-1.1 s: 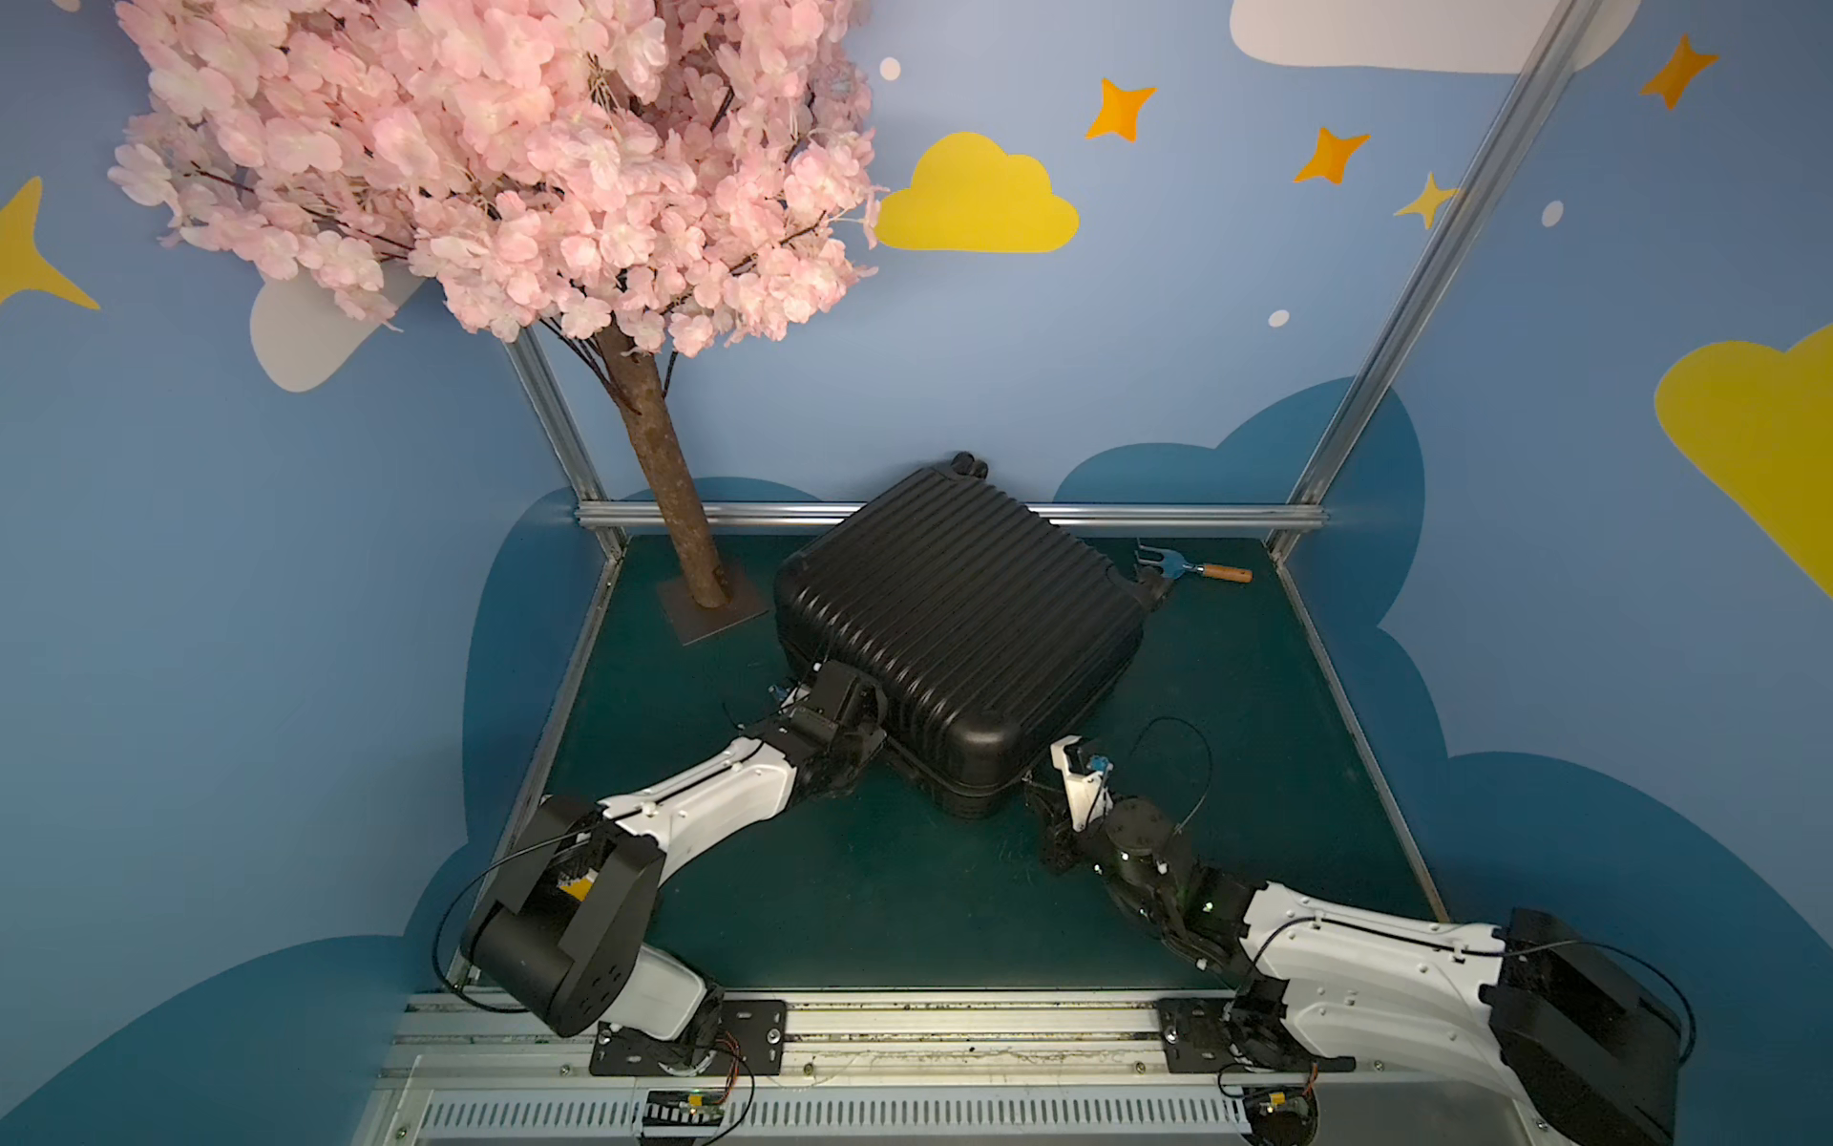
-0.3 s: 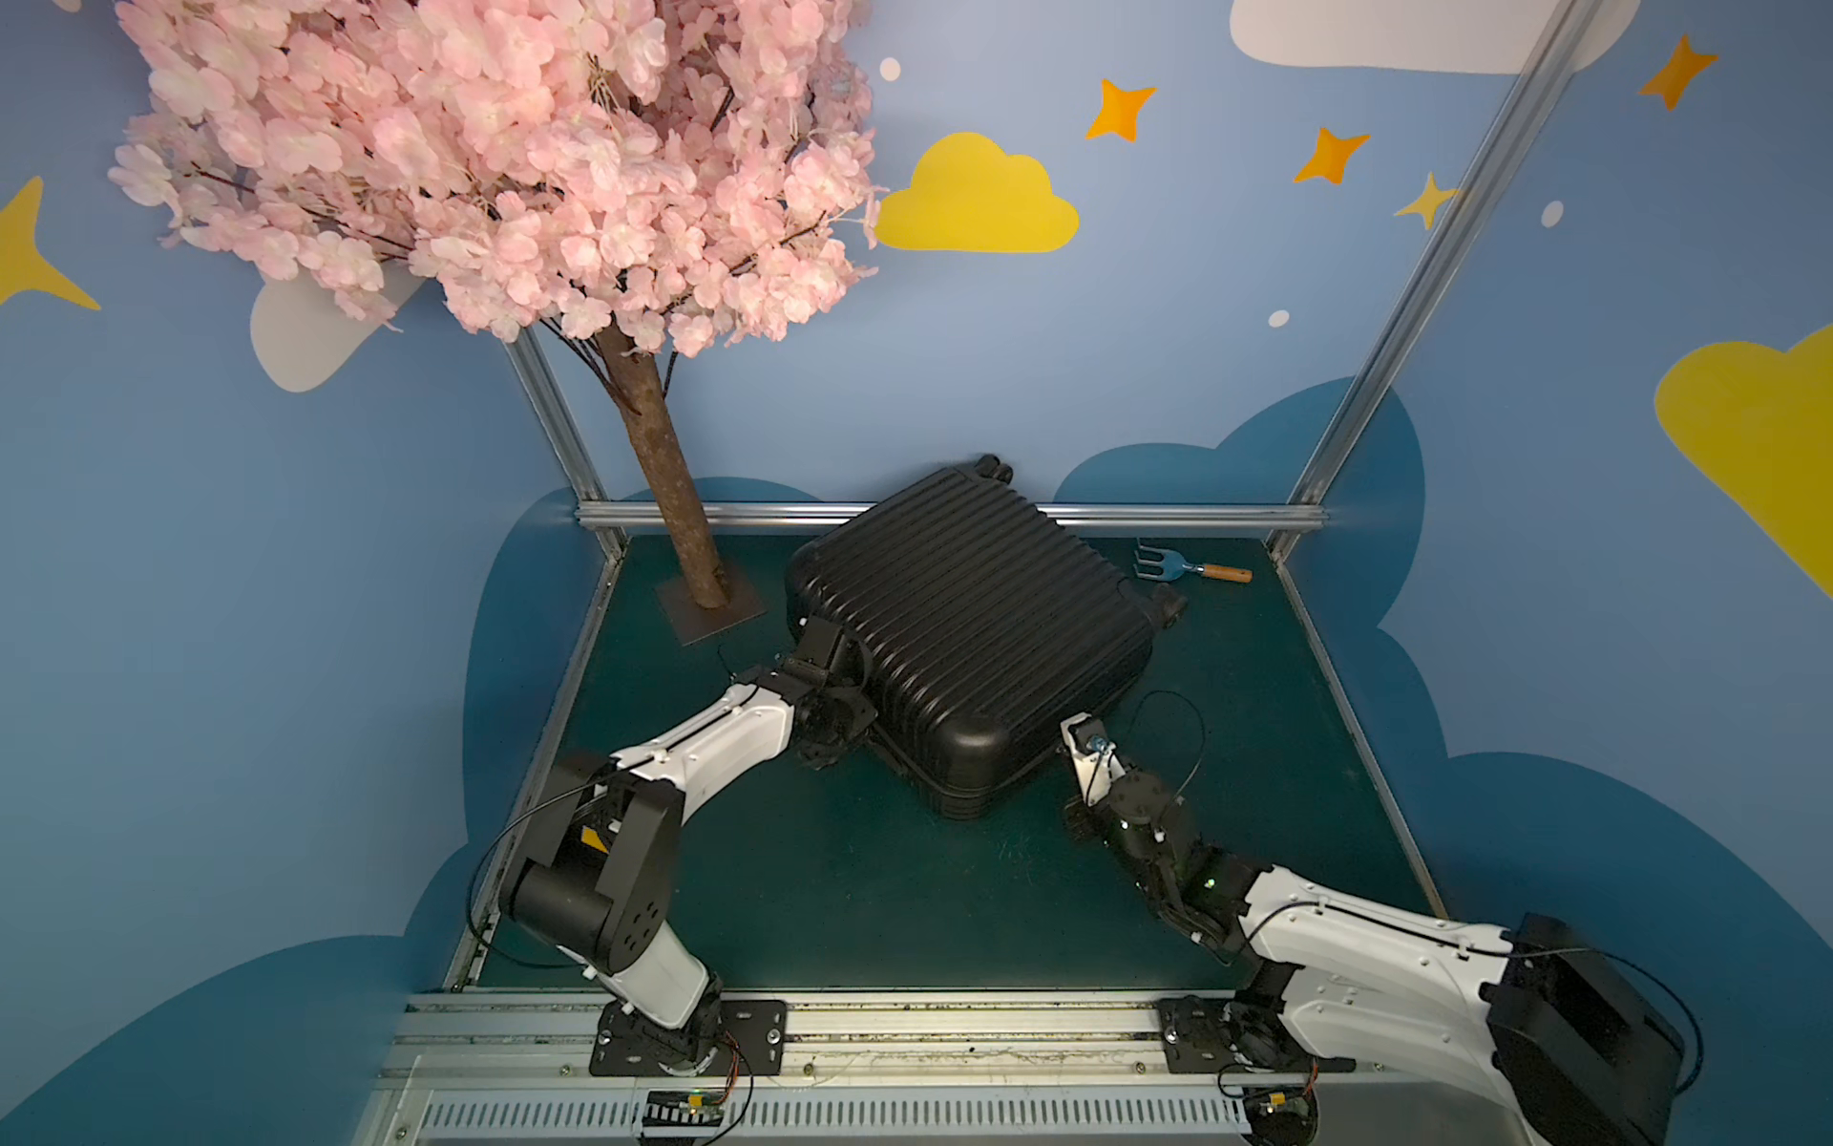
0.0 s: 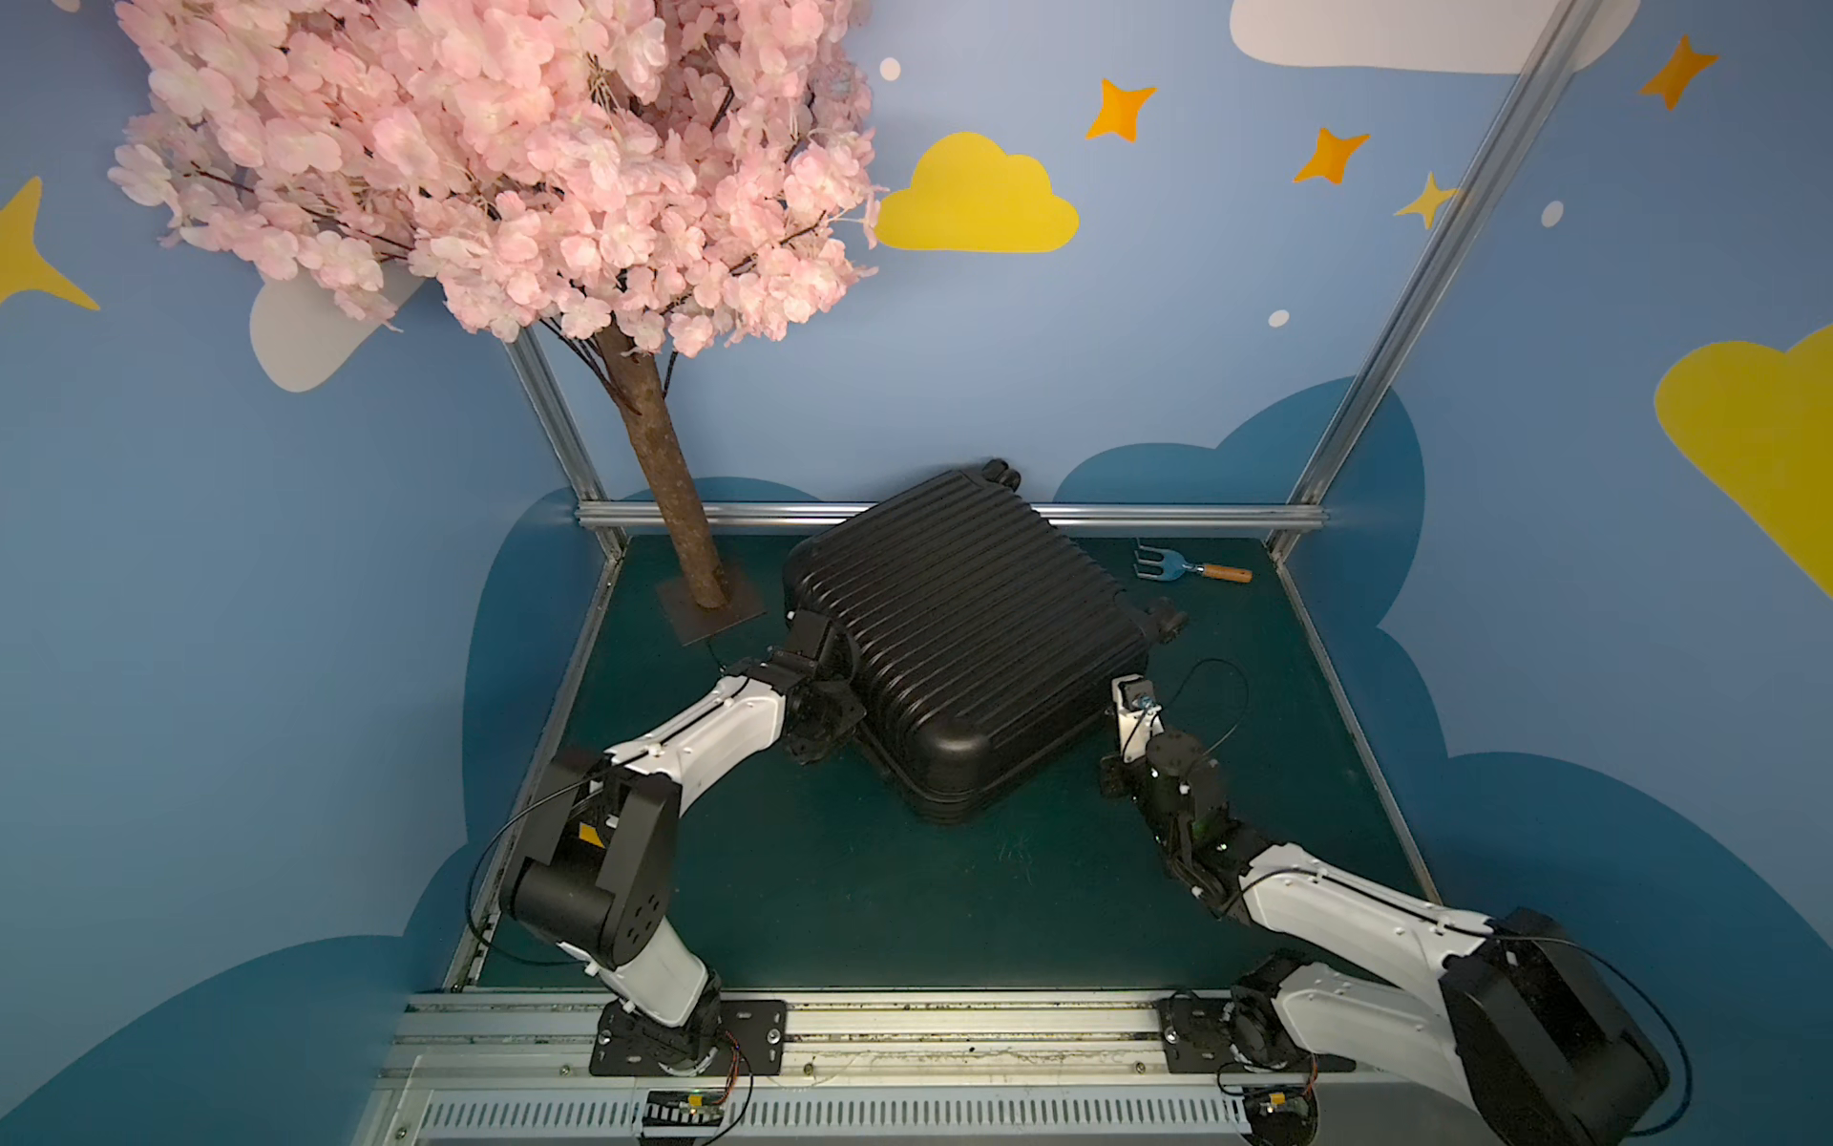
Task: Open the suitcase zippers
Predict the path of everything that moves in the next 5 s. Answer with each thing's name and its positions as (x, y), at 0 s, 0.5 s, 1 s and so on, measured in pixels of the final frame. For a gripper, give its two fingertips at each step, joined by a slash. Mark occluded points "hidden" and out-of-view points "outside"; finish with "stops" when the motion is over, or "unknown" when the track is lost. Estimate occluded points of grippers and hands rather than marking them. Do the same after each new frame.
black hard-shell suitcase: (968, 636) (966, 639) (964, 649) (961, 678) (968, 680) (974, 670) stops
left gripper: (856, 711)/(862, 719) (852, 711)/(857, 719) (851, 725)/(856, 733) (872, 791)/(877, 800) (909, 778)/(912, 800) (878, 652)/(879, 701) (843, 630)/(850, 669) (808, 608)/(821, 636) (801, 603)/(815, 629) (803, 609)/(816, 635) (791, 611)/(808, 643)
right gripper: (1103, 771)/(1111, 759) (1139, 699)/(1146, 689) (1171, 650)/(1178, 637) (1175, 669)/(1186, 640) (1162, 621)/(1167, 602) (1170, 651)/(1178, 637) (1163, 713)/(1170, 700) (1156, 774)/(1162, 763) (1140, 786)/(1146, 775) (1140, 767)/(1145, 755) (1151, 724)/(1155, 711)

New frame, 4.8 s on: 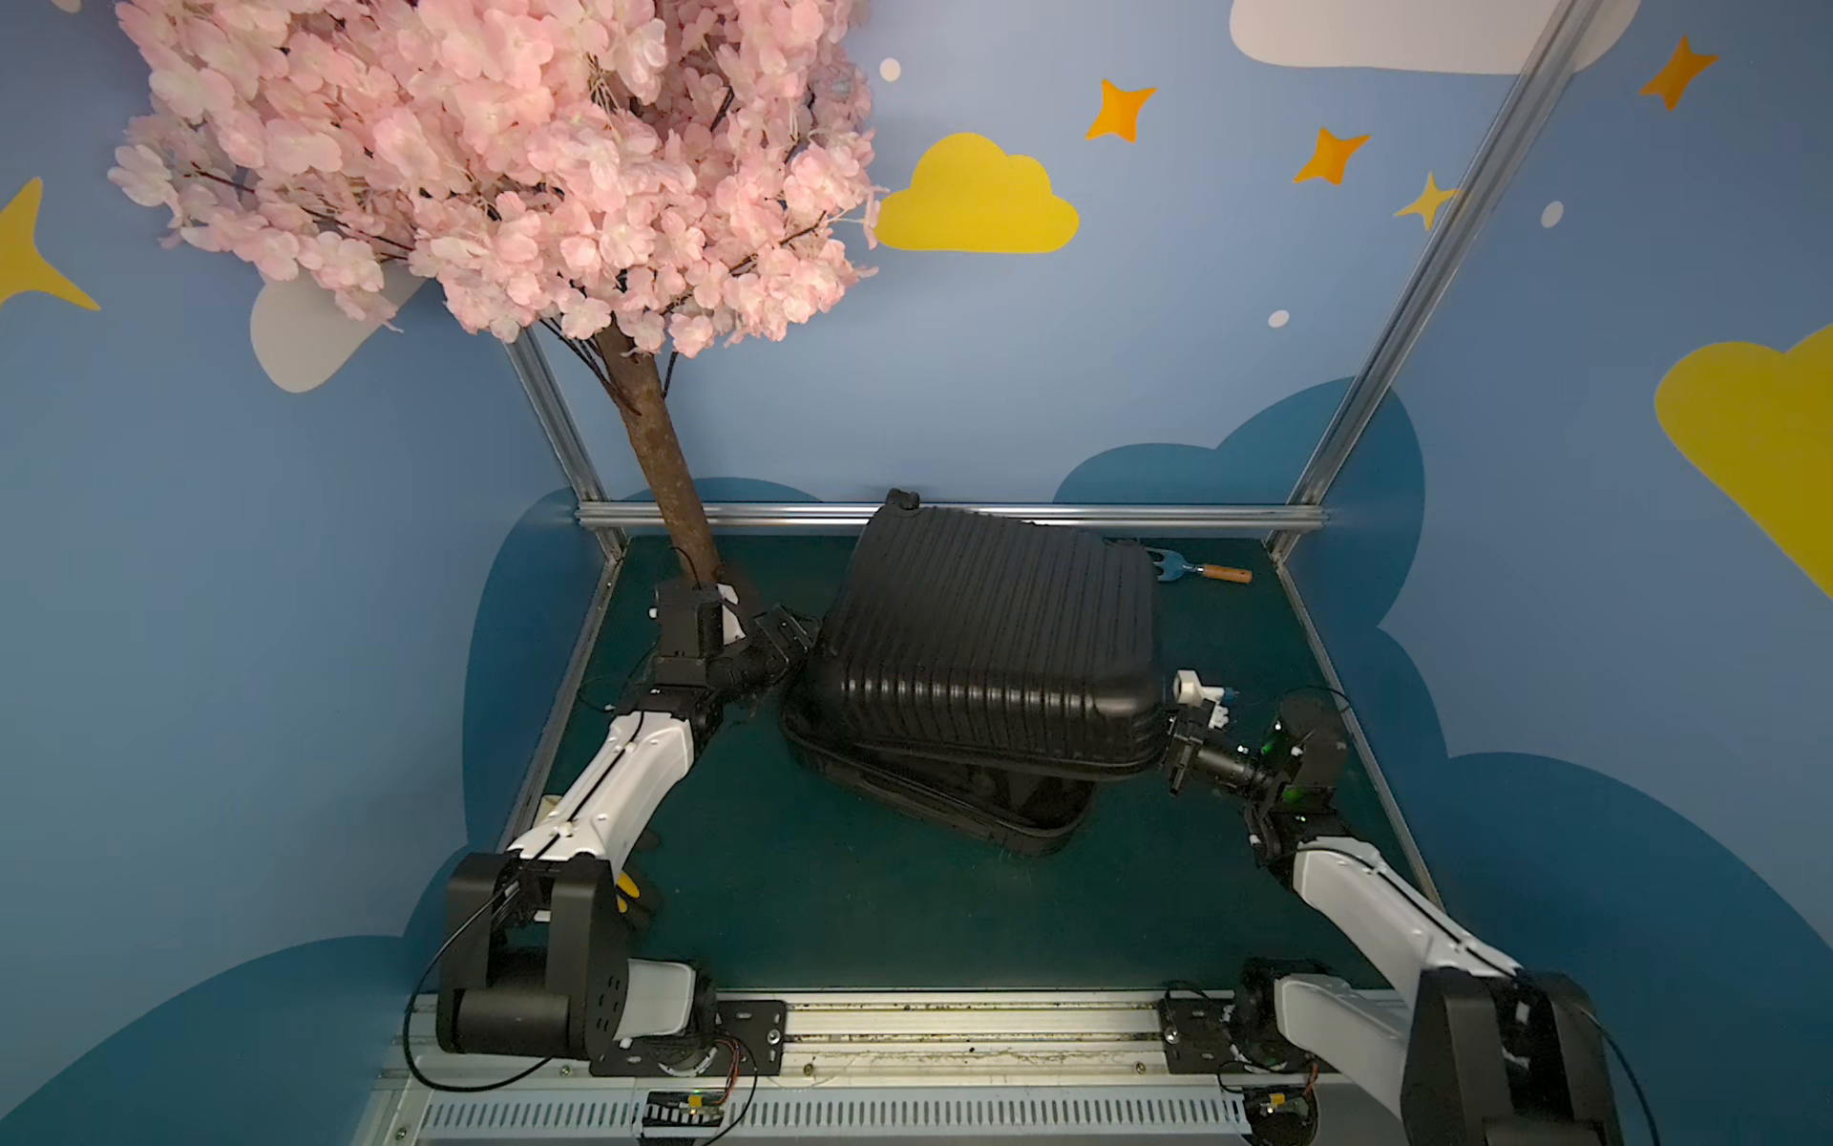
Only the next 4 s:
black hard-shell suitcase: (977, 668) (980, 647) (992, 583) (1005, 553) stops
left gripper: (805, 616)/(816, 642) (770, 605)/(796, 645) (775, 624)/(801, 673) (788, 630)/(813, 679) (759, 639)/(768, 670) (750, 728)/(759, 765) (770, 710)/(777, 749) stops
right gripper: (1157, 745)/(1160, 731) (1143, 693)/(1149, 682) (1138, 519)/(1146, 506) (1143, 476)/(1149, 461) (1177, 605)/(1186, 564) (1186, 759)/(1191, 719) (1164, 738)/(1168, 700) stops

